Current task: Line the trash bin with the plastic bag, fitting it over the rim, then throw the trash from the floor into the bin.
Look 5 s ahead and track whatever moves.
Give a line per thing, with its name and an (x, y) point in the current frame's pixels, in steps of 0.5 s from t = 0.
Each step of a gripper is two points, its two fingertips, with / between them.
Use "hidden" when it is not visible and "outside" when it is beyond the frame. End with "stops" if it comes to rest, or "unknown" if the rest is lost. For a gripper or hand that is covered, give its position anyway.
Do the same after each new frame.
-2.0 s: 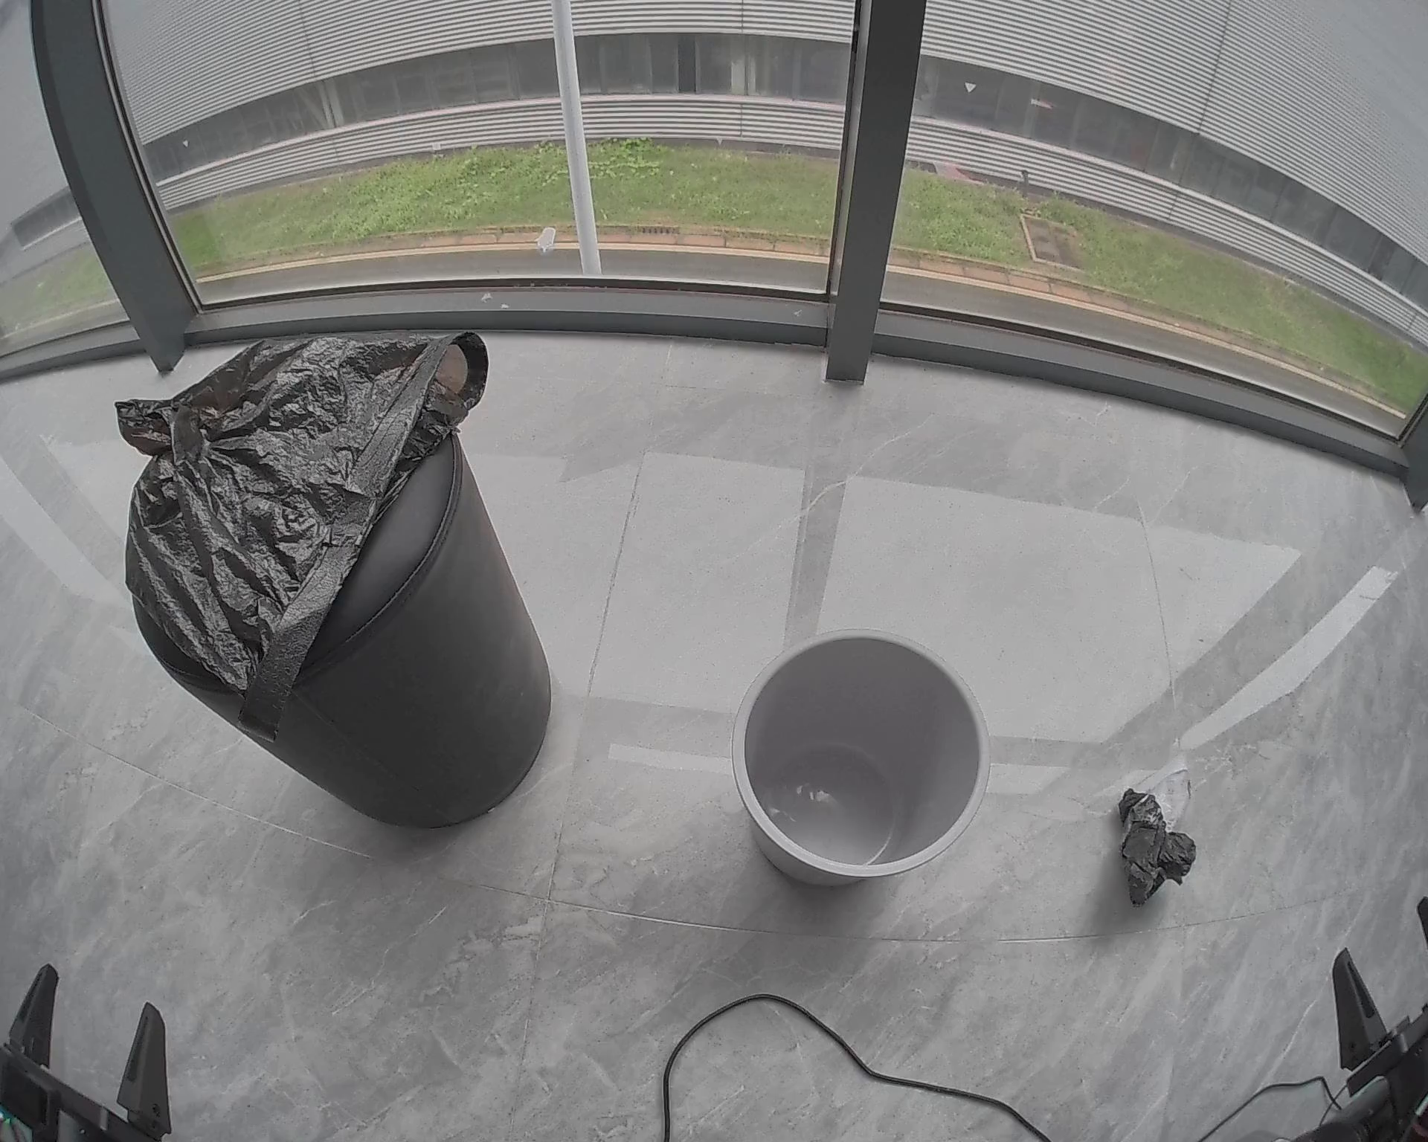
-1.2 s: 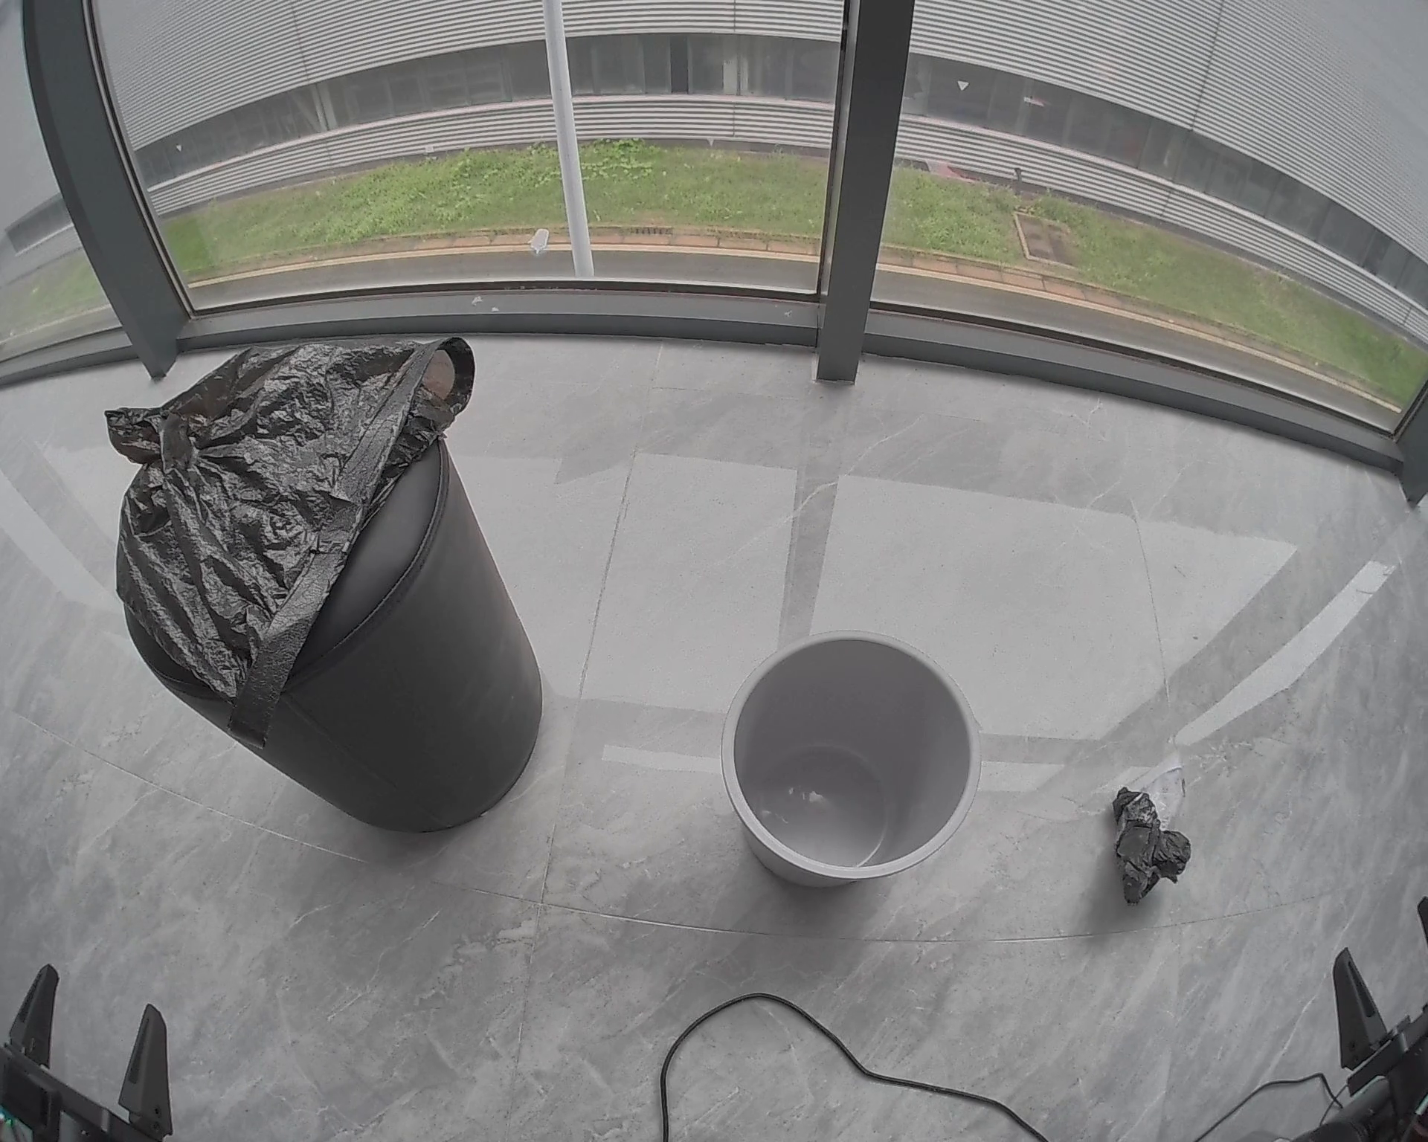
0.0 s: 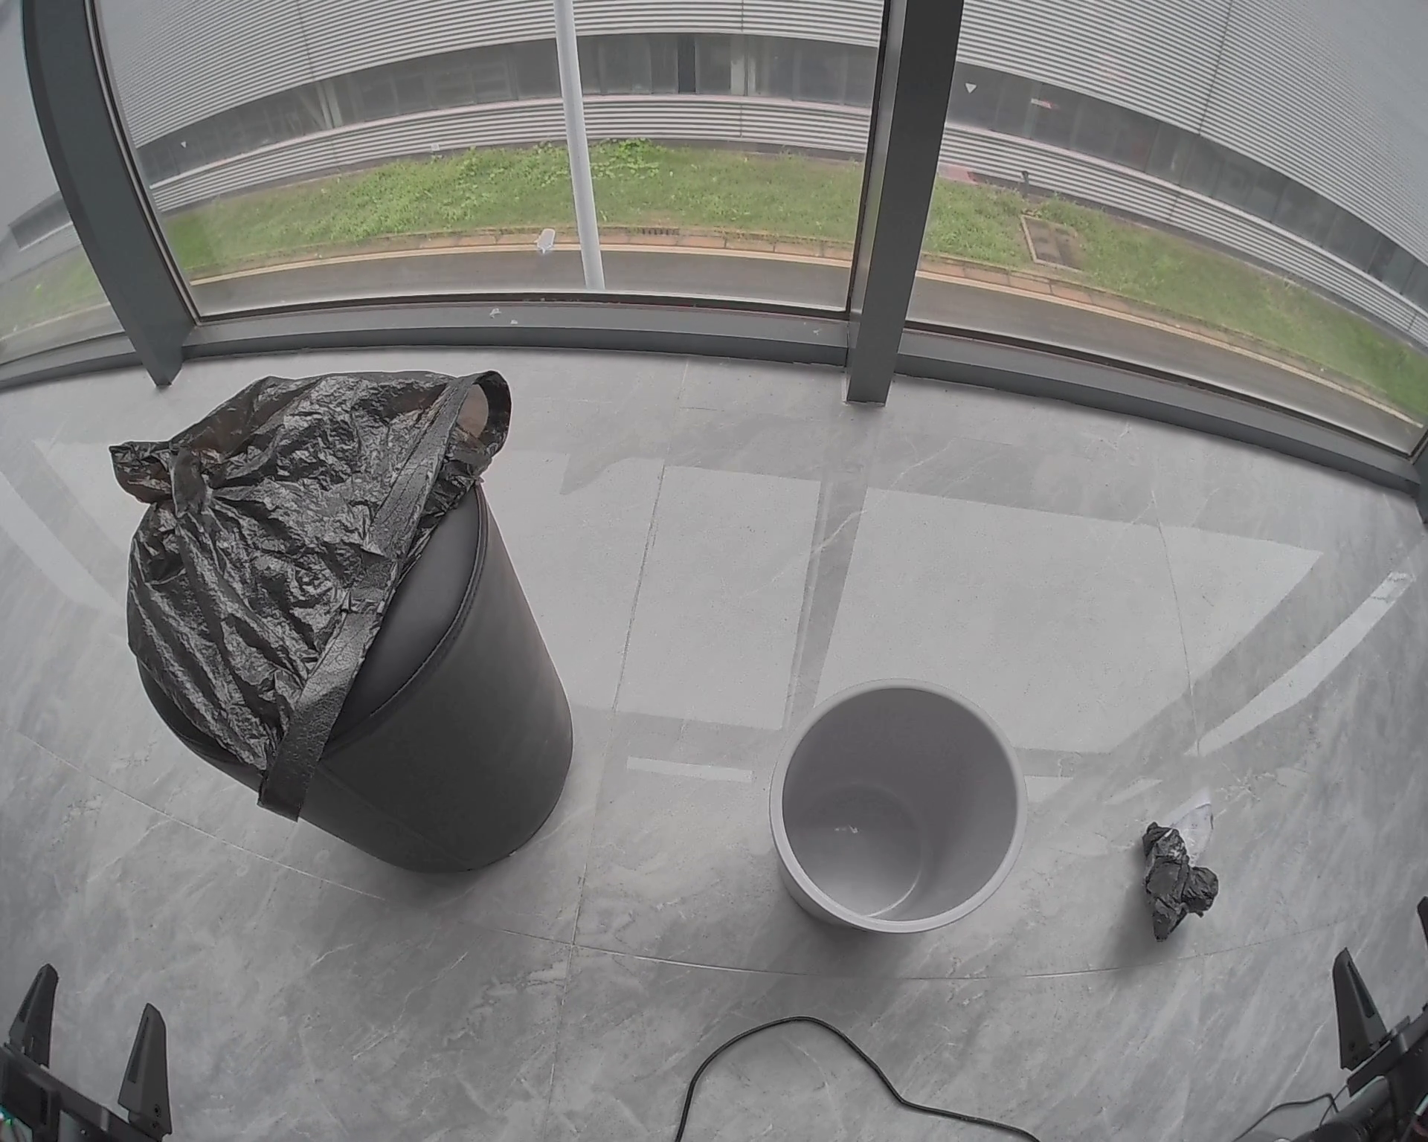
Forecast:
black plastic bag: (297, 551) (294, 567) (327, 582) (360, 596) (383, 608) stops
gray trash bin: (897, 805) (901, 819) (934, 833) (967, 847) (991, 858) stops
robot's left gripper: (56, 970)/(152, 1010) (56, 970)/(152, 1010) (57, 970)/(154, 1012) (58, 971)/(156, 1013) (65, 972)/(166, 1021) (75, 969)/(184, 1035) (87, 838)/(192, 960) (289, 817)/(390, 951) (359, 760)/(459, 887) (396, 762)/(496, 879) (386, 768)/(469, 859)

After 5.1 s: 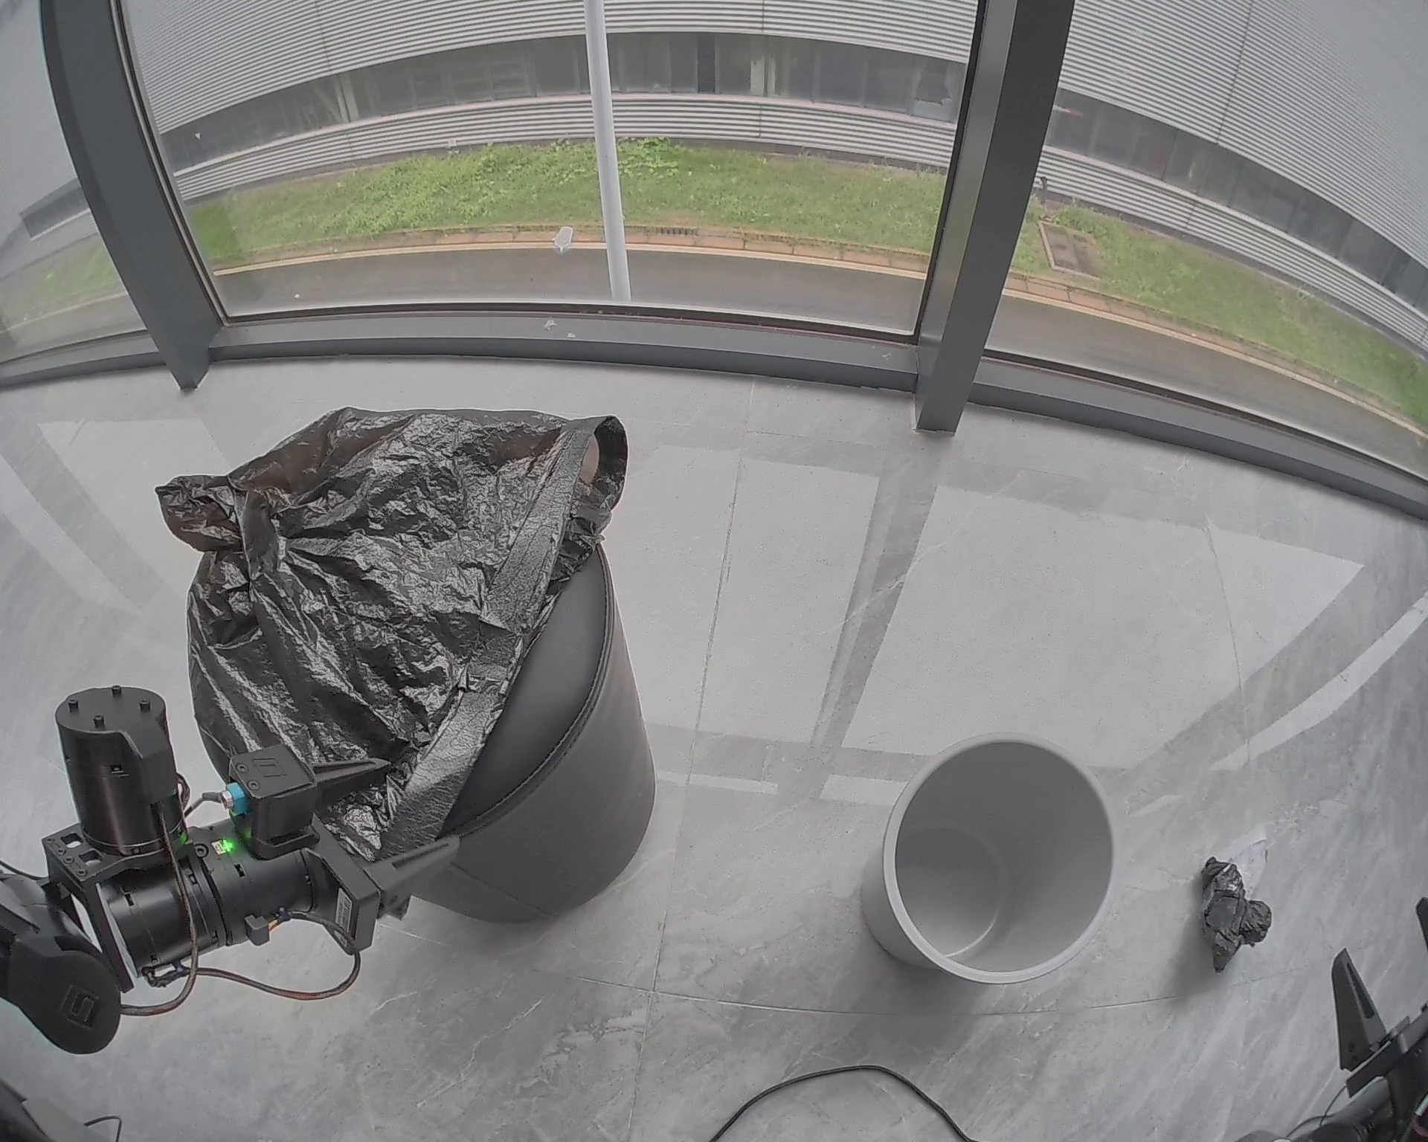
black plastic bag: (382, 609) (390, 609) (395, 584) (395, 578) (395, 572) (395, 573) (395, 582) (418, 522) (442, 473) (461, 468) (476, 464)
robot's left gripper: (392, 777)/(454, 845) (413, 801)/(419, 808) (368, 769)/(374, 775) (315, 745)/(402, 842) (312, 742)/(400, 841) (298, 769)/(356, 828) (326, 800)/(330, 805) (293, 666)/(297, 671) (274, 462)/(278, 466) (332, 436)/(336, 439) (344, 435)/(347, 438)
robot's right gripper: (1353, 950)/(1427, 902) (1353, 950)/(1427, 902) (1353, 951)/(1427, 902) (1353, 951)/(1427, 902) (1353, 951)/(1427, 902) (1353, 951)/(1427, 902) (1353, 950)/(1427, 902) (1352, 951)/(1427, 901) (1308, 973)/(1389, 917) (1348, 836)/(1418, 771) (1131, 544)/(1217, 491)

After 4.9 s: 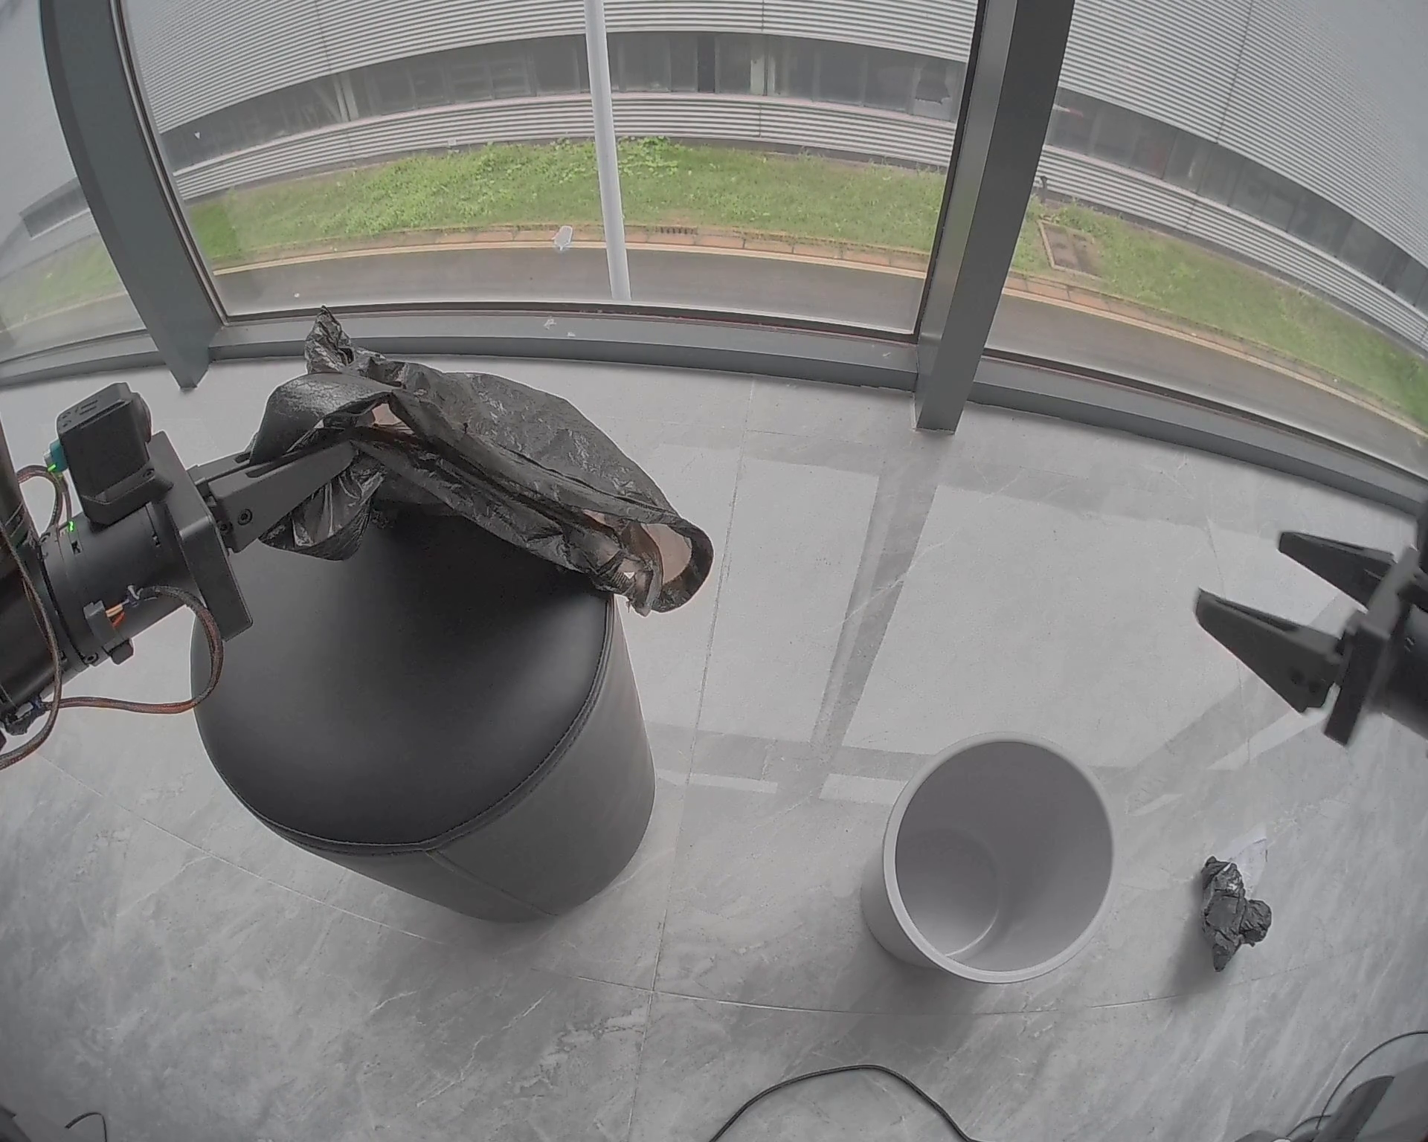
black plastic bag: (475, 464) (478, 462) (489, 467) (509, 474) (504, 480) (502, 484) (495, 486) (491, 488) (551, 533) (759, 591) (852, 654)
robot's left gripper: (342, 436)/(346, 439) (352, 427)/(355, 431) (367, 415)/(371, 419) (380, 415)/(384, 419) (374, 414)/(378, 418) (374, 413)/(377, 417) (370, 410)/(373, 414) (380, 418)/(383, 423) (398, 440)/(401, 443) (613, 545)/(617, 549) (711, 658)/(715, 662)
robot's right gripper: (1212, 586)/(1287, 530) (755, 571)/(871, 500) (636, 607)/(746, 533) (686, 609)/(794, 537) (709, 650)/(812, 569) (710, 634)/(813, 554) (673, 586)/(780, 515) (654, 570)/(755, 507) (748, 568)/(752, 565) (909, 587)/(913, 584) (965, 657)/(969, 653)

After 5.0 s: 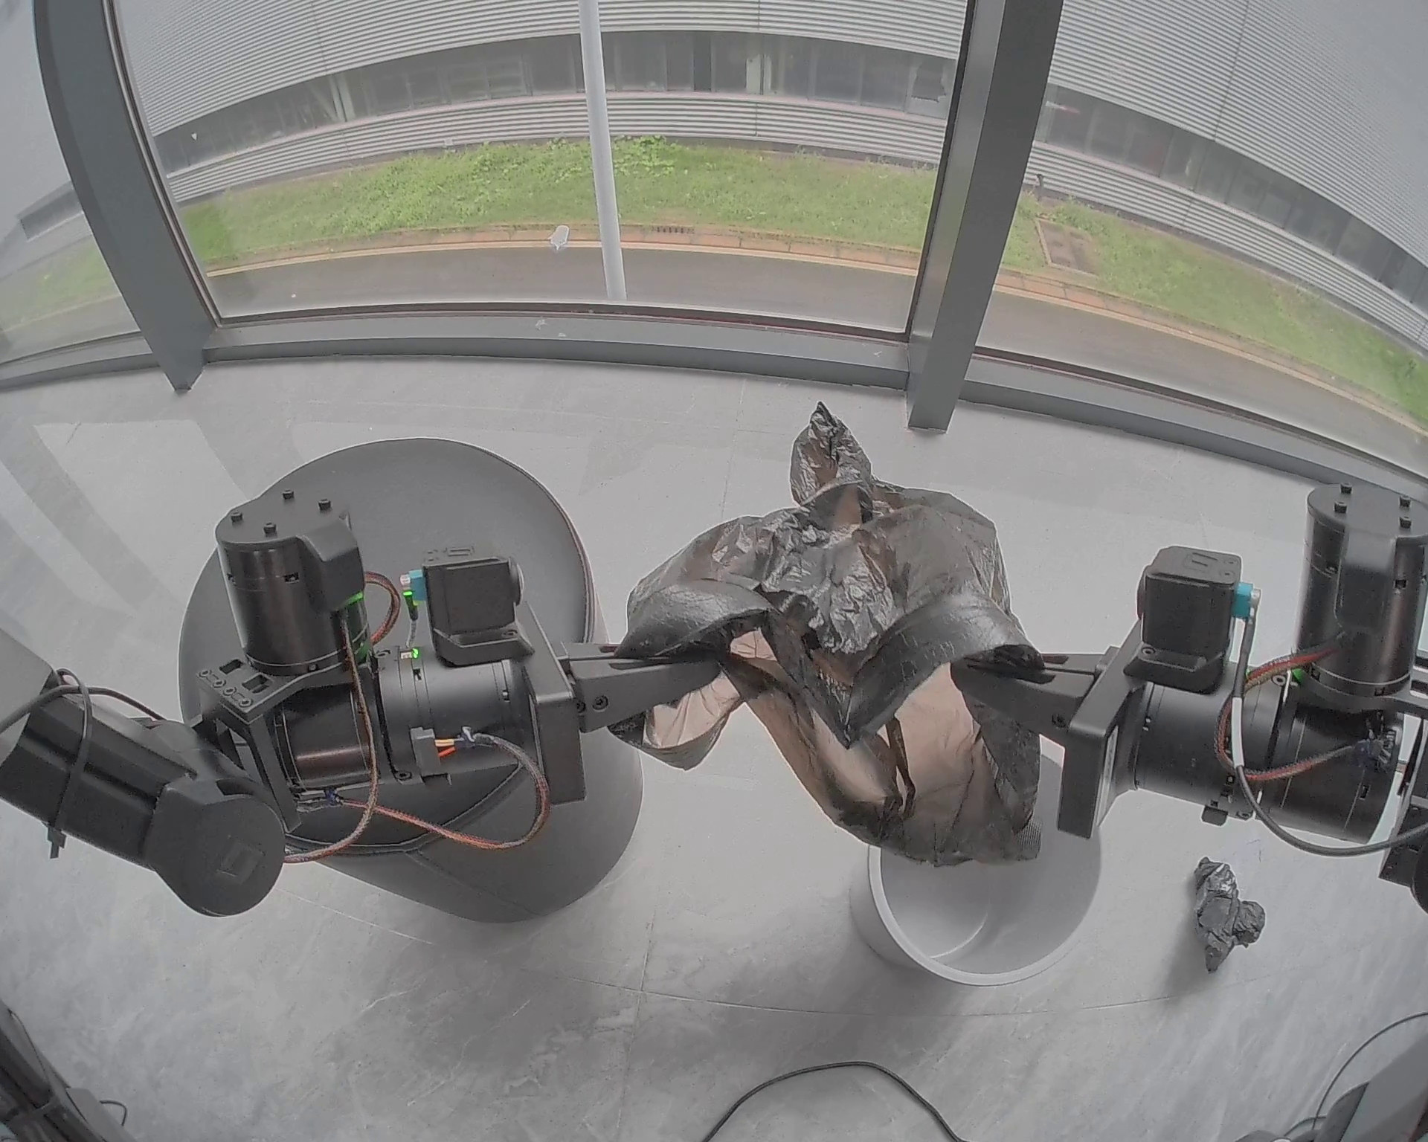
black plastic bag: (852, 654) (870, 695) (888, 761) (921, 830) (928, 877) (895, 826) (904, 772) (932, 765) (927, 765) (915, 765) (935, 758)
gray trash bin: (977, 863) (934, 884) (906, 868) (901, 772) (899, 749) stops
robot's left gripper: (711, 658)/(715, 662) (719, 723)/(722, 727) (750, 807)/(754, 812) (758, 846)/(761, 850) (777, 879)/(780, 883) (752, 832)/(755, 835) (809, 741)/(811, 743) (849, 753)/(852, 755) (828, 740)/(832, 742) (790, 758)/(793, 760) (811, 741)/(814, 743)
robot's right gripper: (965, 657)/(969, 653) (1002, 715)/(1006, 710) (1006, 776)/(1009, 770) (1031, 863)/(1034, 857) (1002, 913)/(1005, 909) (917, 839)/(920, 836) (968, 740)/(972, 739) (1003, 693)/(1006, 692) (1024, 704)/(1027, 702) (979, 728)/(982, 725) (1053, 698)/(1056, 696)

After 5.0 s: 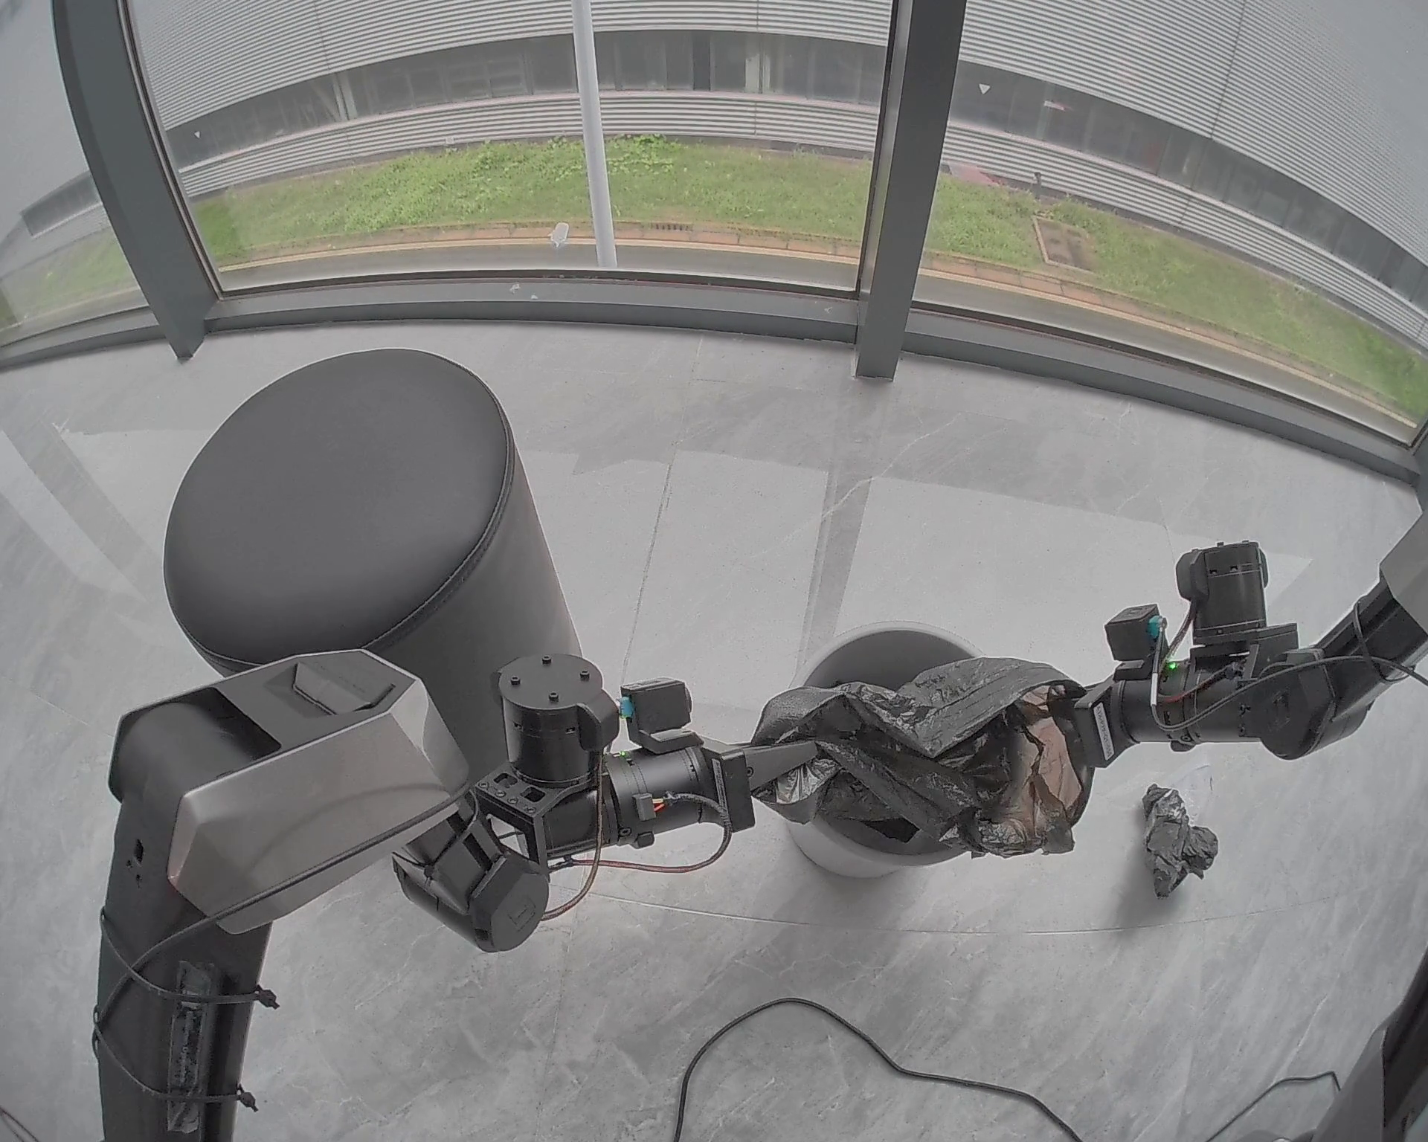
robot's left gripper: (811, 741)/(814, 743) (797, 801)/(801, 802) (790, 849)/(793, 849) (829, 799)/(832, 800) (861, 783)/(864, 784) (866, 780)/(869, 781) (858, 780)/(862, 782) (837, 776)/(841, 777) (811, 750)/(831, 753) (749, 775)/(812, 781) (752, 701)/(814, 736)
robot's right gripper: (1053, 698)/(1056, 696) (1040, 733)/(1043, 731) (1065, 715)/(1068, 712) (1025, 724)/(1072, 685) (1023, 757)/(1072, 678) (964, 755)/(1005, 660) (977, 704)/(989, 678) (987, 634)/(989, 630) (975, 622)/(977, 618) (961, 619)/(964, 615) (943, 588)/(946, 585)

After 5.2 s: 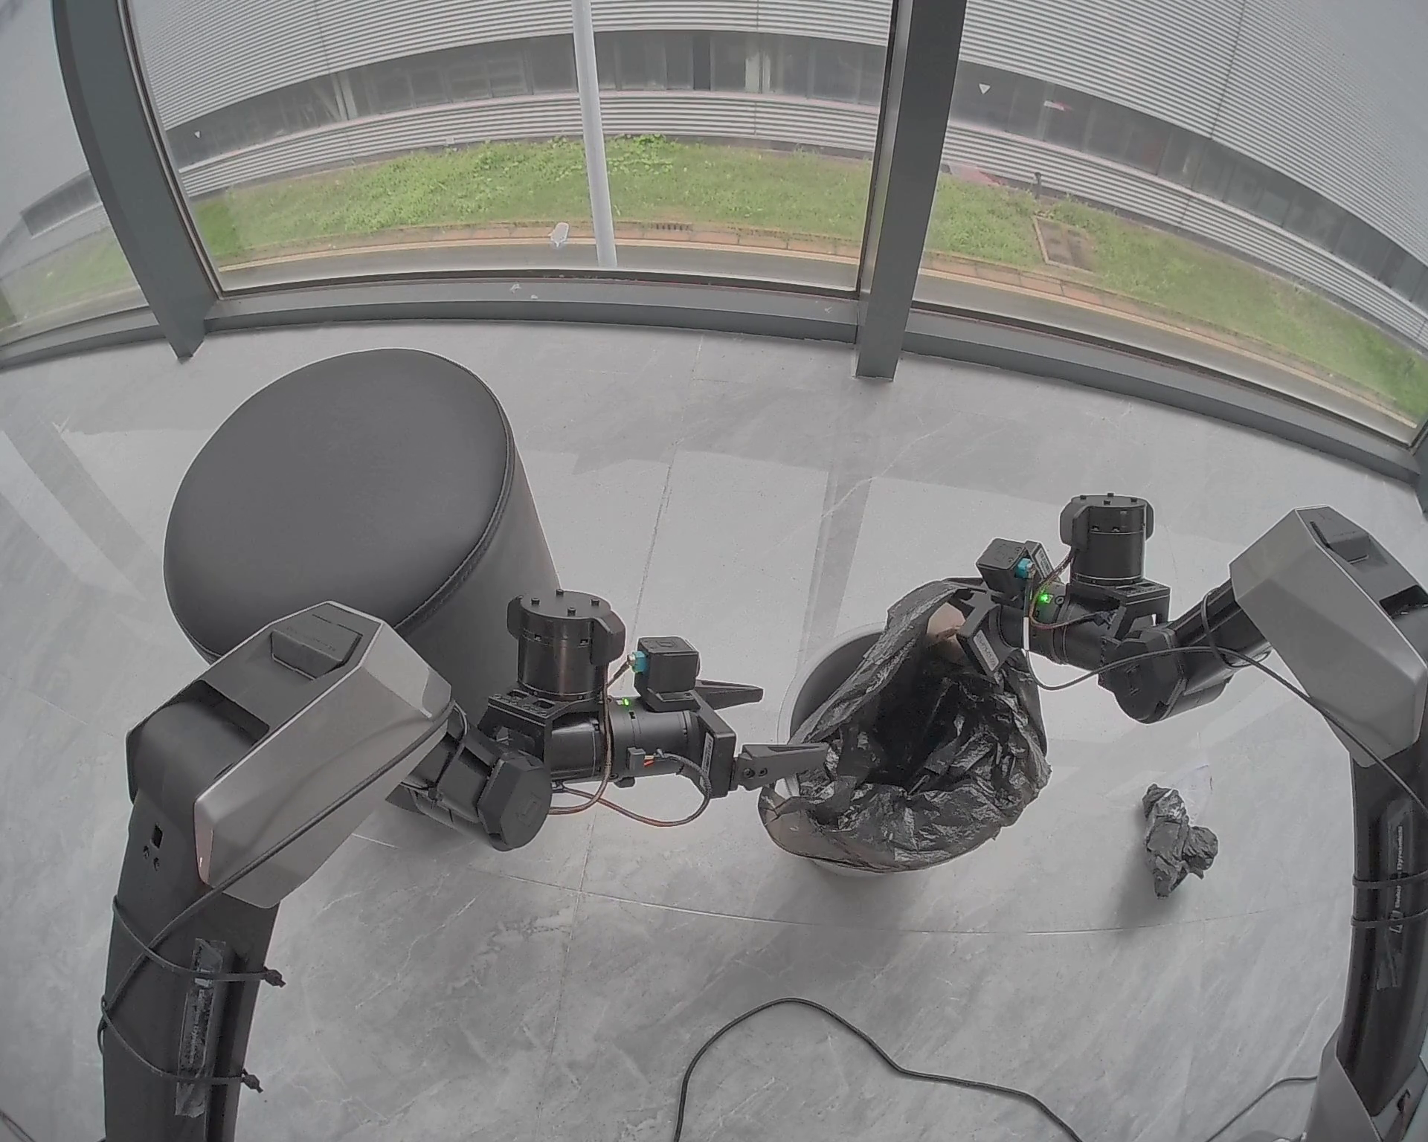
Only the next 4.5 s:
black plastic bag: (917, 740) (915, 730) (912, 726) (899, 717) (913, 716) (919, 722) (917, 728) (904, 736) (919, 756) (908, 755)
robot's left gripper: (763, 691)/(823, 745) (803, 654)/(865, 716) (823, 664)/(881, 727) (811, 687)/(867, 751) (800, 661)/(857, 726) (832, 699)/(888, 766) (835, 767)/(838, 770) (809, 796)/(812, 798) (825, 726)/(828, 729) (833, 714)/(836, 717)
robot's right gripper: (943, 583)/(946, 580) (933, 565)/(936, 562) (932, 561)/(935, 558) (924, 555)/(927, 552) (930, 546)/(933, 543) (929, 557)/(932, 554) (924, 556)/(927, 553) (911, 561)/(913, 557) (913, 574)/(916, 571) (916, 599)/(918, 596)

